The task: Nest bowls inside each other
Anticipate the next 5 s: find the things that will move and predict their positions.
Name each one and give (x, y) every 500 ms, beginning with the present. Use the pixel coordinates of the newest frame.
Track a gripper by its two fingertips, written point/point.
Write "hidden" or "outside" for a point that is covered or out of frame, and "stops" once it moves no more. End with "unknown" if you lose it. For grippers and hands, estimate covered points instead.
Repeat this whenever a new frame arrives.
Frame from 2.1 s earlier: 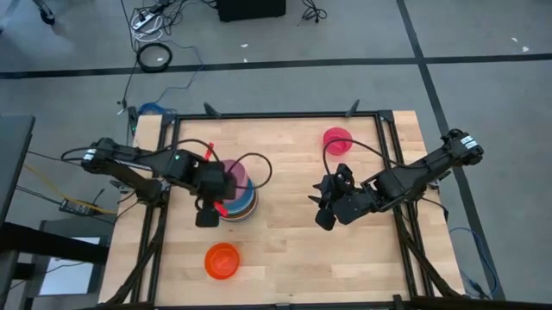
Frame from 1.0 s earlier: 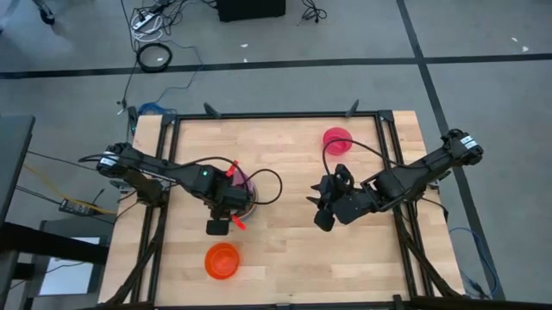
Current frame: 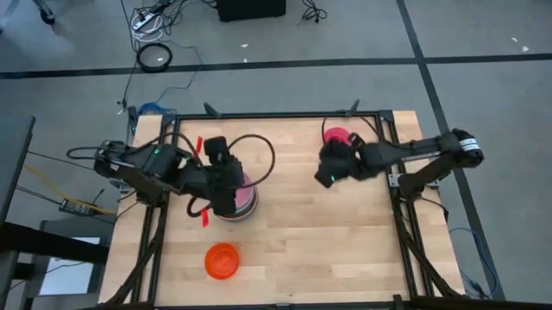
magenta bowl: (337, 141) (337, 141) (337, 141) (337, 142) (337, 143) (336, 144) (301, 157) (271, 161) (271, 161) (246, 172) (237, 179)
robot's left gripper: (241, 164)/(244, 182) (241, 161)/(244, 179) (239, 160)/(243, 179) (239, 160)/(243, 178) (239, 160)/(243, 178) (235, 156)/(240, 174) (231, 154)/(238, 171) (231, 149)/(238, 165) (230, 162)/(234, 176) (222, 163)/(228, 176) (217, 159)/(224, 173)
robot's right gripper: (325, 158)/(331, 151) (322, 144)/(328, 140) (325, 146)/(331, 142) (329, 152)/(335, 148) (333, 154)/(337, 151) (329, 154)/(329, 154) (295, 166)/(295, 166) (274, 174)/(274, 174) (274, 175)/(274, 175) (253, 185)/(253, 185) (232, 195)/(232, 195)

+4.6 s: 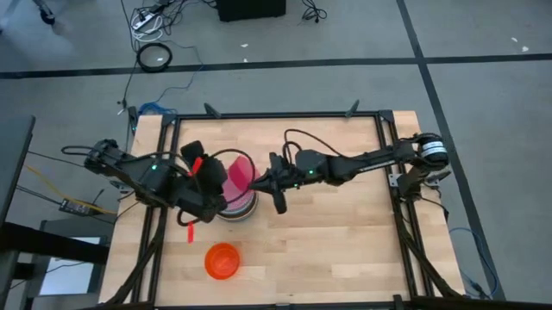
magenta bowl: (241, 174) (236, 181) (231, 188) stops
robot's left gripper: (221, 162)/(227, 175) (218, 160)/(224, 173) (218, 159)/(224, 173) (218, 159)/(224, 173) (216, 172)/(222, 185) (200, 221)/(205, 233) (210, 252)/(215, 264) (218, 266)/(223, 278) (220, 262)/(227, 279) (221, 270)/(227, 287) (224, 267)/(229, 280)
robot's right gripper: (248, 187)/(248, 187) (232, 194)/(232, 194) (234, 196)/(234, 193) (241, 224)/(240, 218) (264, 243)/(263, 237) (289, 205)/(290, 201) (317, 170)/(318, 169) (317, 173)/(319, 170) (317, 176)/(321, 169) stops

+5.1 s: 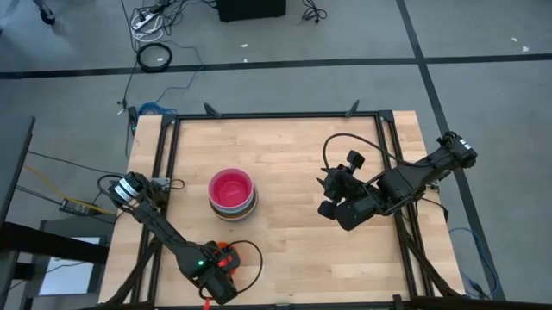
orange bowl: (222, 261) (220, 258) (220, 254) (228, 224) (233, 196) (235, 181) (235, 178) (233, 183) (231, 186) stops
robot's left gripper: (224, 268)/(229, 279) (227, 272)/(227, 273) (227, 274)/(227, 274) (228, 242)/(228, 242) (246, 202)/(246, 202) (245, 185)/(245, 185) (242, 194)/(242, 194) (241, 199)/(241, 199) (235, 197)/(236, 199) (239, 196)/(240, 198) (238, 197)/(240, 201)

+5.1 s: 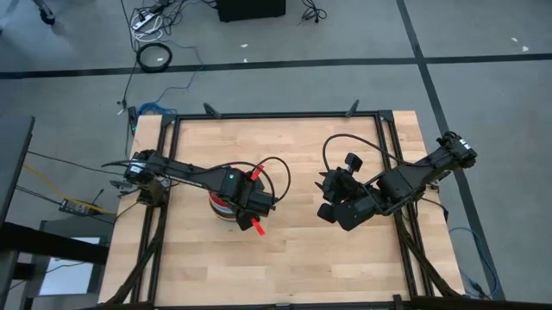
robot's left gripper: (237, 197)/(240, 201) (236, 196)/(241, 205) (246, 195)/(252, 206) (249, 187)/(254, 201) (248, 182)/(252, 194) (271, 217)/(269, 230) (273, 238)/(262, 252) (278, 213)/(266, 225) (262, 192)/(252, 204) (246, 185)/(239, 197) (243, 191)/(237, 203)
robot's right gripper: (316, 182)/(320, 175) (316, 182)/(320, 175) (316, 182)/(320, 175) (338, 181)/(342, 174) (336, 195)/(340, 188) (332, 198)/(335, 191) (341, 220)/(338, 210) (316, 195)/(313, 186) (315, 176)/(311, 167) (302, 177)/(299, 170) (326, 179)/(324, 172)

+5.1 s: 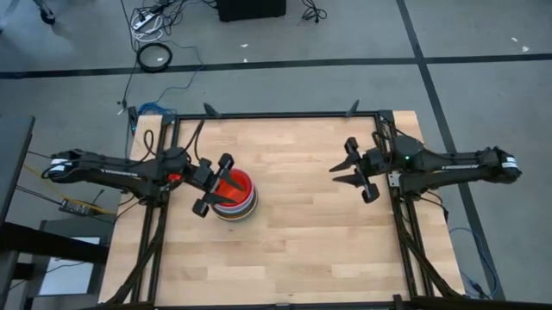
robot's left gripper: (244, 191)/(237, 203) (238, 188)/(233, 200) (233, 186)/(230, 198) (235, 184)/(234, 195) (233, 181)/(231, 192) (235, 168)/(231, 181) (202, 162)/(198, 176) (197, 170)/(193, 183) (208, 179)/(204, 191) (208, 183)/(204, 195) (209, 185)/(205, 196)
robot's right gripper: (332, 178)/(329, 171) (333, 178)/(331, 172) (331, 177)/(331, 171) (331, 176)/(331, 171) (330, 175)/(331, 170) (330, 178)/(330, 172) (331, 178)/(330, 173) (331, 176)/(331, 171) (332, 175)/(331, 170) (345, 168)/(344, 162) (348, 169)/(347, 163)

